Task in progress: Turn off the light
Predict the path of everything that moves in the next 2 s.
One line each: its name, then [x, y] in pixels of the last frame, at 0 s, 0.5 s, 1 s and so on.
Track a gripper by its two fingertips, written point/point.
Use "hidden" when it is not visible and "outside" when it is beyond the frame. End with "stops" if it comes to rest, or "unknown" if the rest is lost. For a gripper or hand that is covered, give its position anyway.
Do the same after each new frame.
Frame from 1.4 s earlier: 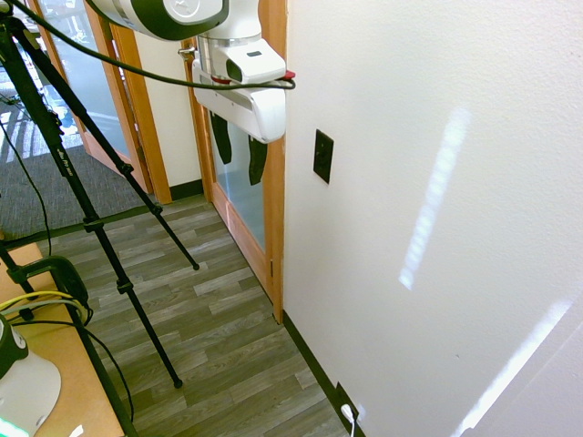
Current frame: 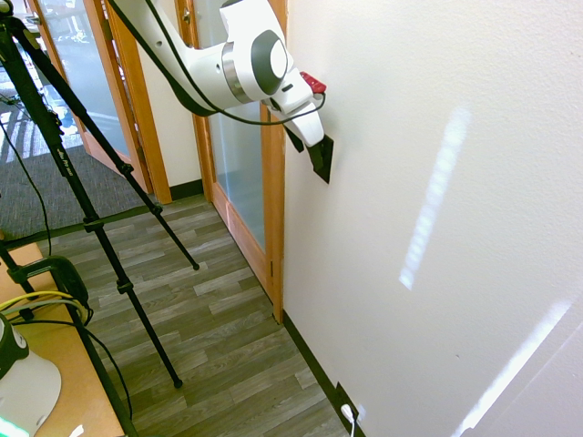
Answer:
gripper: [317, 163]/[301, 148] [324, 158]/[311, 145] [319, 156]/[313, 150] [318, 155]/[318, 155] [317, 165]/[317, 164]

